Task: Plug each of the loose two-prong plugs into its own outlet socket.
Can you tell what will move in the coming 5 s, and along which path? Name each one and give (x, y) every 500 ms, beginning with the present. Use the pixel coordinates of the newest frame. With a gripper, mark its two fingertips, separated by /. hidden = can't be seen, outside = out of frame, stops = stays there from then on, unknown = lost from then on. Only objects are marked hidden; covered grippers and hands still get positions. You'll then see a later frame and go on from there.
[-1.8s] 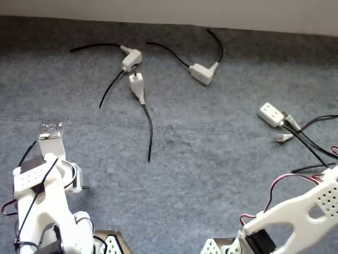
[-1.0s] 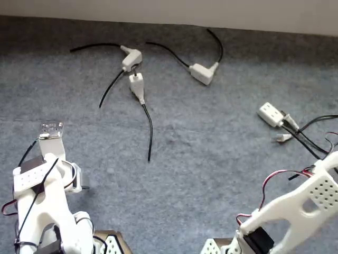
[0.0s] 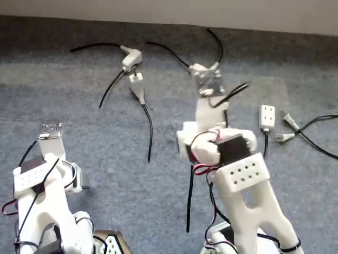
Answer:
white outlet socket with straight cord: (192, 146) (180, 155) (175, 155) (178, 150) (182, 149) (184, 149) (184, 149) (184, 149) (192, 149) (195, 149) (195, 149)
left gripper: (63, 189)/(89, 187) (63, 189)/(89, 187) (63, 189)/(89, 187) (63, 189)/(89, 187) (63, 189)/(89, 187) (63, 189)/(89, 187) (63, 189)/(89, 187) (63, 189)/(89, 187) (63, 189)/(89, 187) (69, 188)/(95, 187) (112, 148)/(141, 153)
right gripper: (185, 146)/(199, 146) (174, 158)/(187, 156) (171, 159)/(184, 157) (175, 157)/(189, 155) (198, 141)/(213, 140) (210, 130)/(226, 129) (169, 149)/(183, 144) (178, 156)/(191, 151) (197, 155)/(210, 152) (257, 134)/(272, 136) outside

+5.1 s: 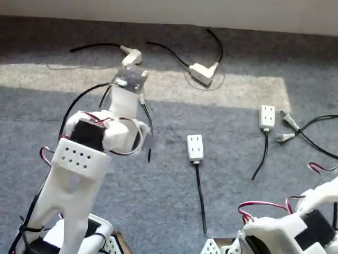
white two-prong plug: (284, 138) (284, 138) (283, 137) (282, 136) (280, 135) (280, 131) (254, 121) (219, 119) (201, 128) (196, 129) (167, 148)
white two-prong plug: (290, 121) (290, 121) (289, 121) (286, 118) (283, 116) (283, 112) hidden hidden (230, 77) (228, 76) (228, 76)
white joined plug and socket: (137, 87) (137, 87) (137, 87) (137, 87) (137, 87) (137, 87) (137, 87) (137, 87) (131, 88) (120, 89) (120, 89)
left gripper: (123, 139)/(152, 145) (202, 123)/(228, 137) (228, 128)/(250, 142) (228, 129)/(250, 143) (227, 130)/(249, 143) (227, 130)/(249, 143) (212, 119)/(234, 131) (179, 106)/(203, 115) (140, 99)/(166, 104) (100, 94)/(128, 93) (90, 94)/(118, 93)
right gripper: outside outside outside outside (276, 128)/(284, 140) (277, 127)/(283, 135) (251, 119)/(257, 124) (214, 118)/(223, 120) (194, 128)/(208, 128) (175, 138)/(189, 136) (170, 132)/(185, 128)

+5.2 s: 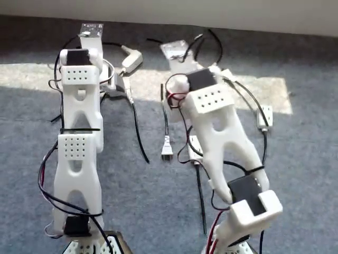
white two-prong plug: (167, 148) (167, 148) (167, 148) (167, 148) (167, 148) (167, 148) (159, 146) (145, 143) (138, 141) (146, 142) (158, 144)
left gripper: (97, 94)/(125, 95) (136, 123)/(163, 130) (139, 141)/(167, 147) (132, 144)/(161, 147) (127, 143)/(157, 145) (141, 149)/(170, 154) (139, 149)/(168, 153) (121, 141)/(151, 140) (119, 138)/(149, 136) (138, 142)/(167, 145) (153, 140)/(181, 146)
right gripper: (176, 122)/(192, 117) (205, 112)/(221, 110) (206, 114)/(222, 113) (205, 118)/(221, 116) stops

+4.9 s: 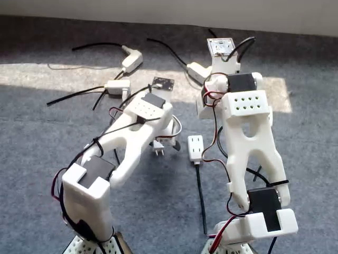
white two-prong plug: (157, 144) (158, 144) (158, 144) (157, 145) (151, 146) (123, 138) (117, 137) (113, 136) (108, 134) (127, 117) (142, 96)
left gripper: (151, 144)/(179, 151) (151, 136)/(180, 139) (143, 144)/(173, 145) (141, 148)/(170, 149) (125, 147)/(155, 143) (101, 139)/(128, 130) (112, 143)/(142, 139) (112, 141)/(131, 139) (106, 136)/(112, 137) (125, 122)/(131, 122) (139, 96)/(146, 97)
right gripper: (204, 119)/(220, 117) (203, 121)/(219, 119) (203, 122)/(219, 121) (203, 122)/(219, 121) (203, 122)/(219, 121) (203, 122)/(219, 121) (203, 122)/(219, 121) (203, 122)/(219, 121) (203, 122)/(219, 121) (203, 122)/(219, 121) (217, 119)/(233, 119)

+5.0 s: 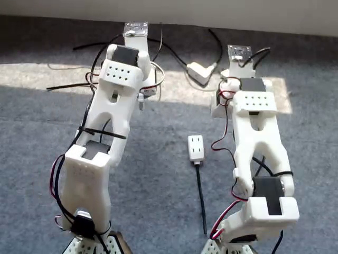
white two-prong plug: (142, 96) (126, 91) (135, 95) (162, 104) (164, 104) (163, 103) (166, 105) (169, 109) (171, 113) (169, 113) (190, 122)
left gripper: (139, 96)/(146, 97) (123, 92)/(130, 91) (132, 95)/(139, 93) (159, 104)/(166, 101) (162, 103)/(168, 99) (162, 103)/(166, 99) (166, 105)/(171, 102) (170, 109)/(175, 107) (171, 112)/(177, 111) (168, 112)/(174, 111) (188, 119)/(193, 124)
right gripper: (217, 119)/(233, 119) (212, 120)/(227, 121) (208, 119)/(223, 119) (204, 115)/(220, 116) (194, 123)/(210, 124) (183, 128)/(199, 127) (186, 125)/(202, 124) (192, 122)/(208, 122) (220, 123)/(236, 126) (240, 153)/(252, 160) (250, 156)/(260, 166)

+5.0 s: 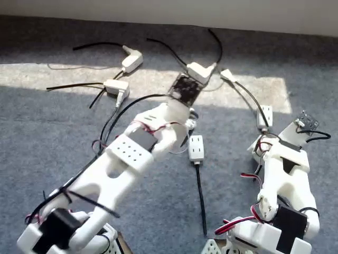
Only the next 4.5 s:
white two-prong plug: (190, 122) (203, 117) (203, 121) (201, 129) (198, 133) (196, 135) (196, 137) stops
left gripper: (188, 119)/(193, 124) (201, 115)/(205, 121) (202, 117)/(204, 124) (200, 125)/(201, 132) (197, 130)/(198, 137) (196, 132)/(197, 139) (196, 134)/(197, 140) (197, 136)/(199, 143) stops
right gripper: (250, 156)/(260, 166) (260, 156)/(267, 168) stops

